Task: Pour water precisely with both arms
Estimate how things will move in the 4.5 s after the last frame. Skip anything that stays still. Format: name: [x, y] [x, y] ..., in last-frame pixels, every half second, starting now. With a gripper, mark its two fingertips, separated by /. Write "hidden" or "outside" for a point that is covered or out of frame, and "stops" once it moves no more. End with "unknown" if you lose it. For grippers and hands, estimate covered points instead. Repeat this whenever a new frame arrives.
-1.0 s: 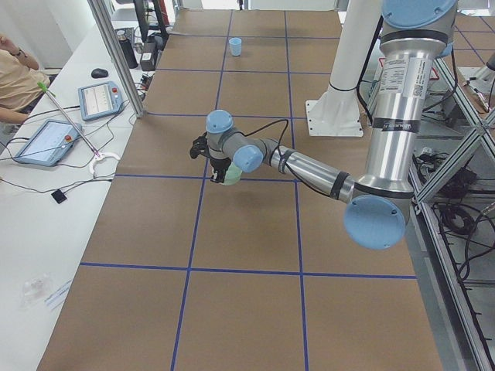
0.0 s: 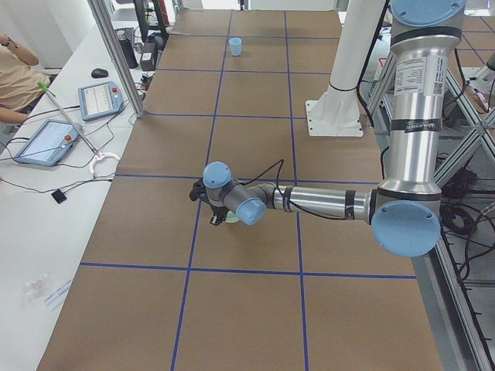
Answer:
robot's left gripper: [224, 220]/[224, 219] [224, 225]/[224, 225] [219, 228]/[226, 218] [207, 232]/[219, 212] [195, 245]/[207, 223] [180, 261]/[194, 236] [181, 273]/[193, 245] [202, 291]/[211, 262] [209, 298]/[217, 268] [210, 298]/[218, 269]

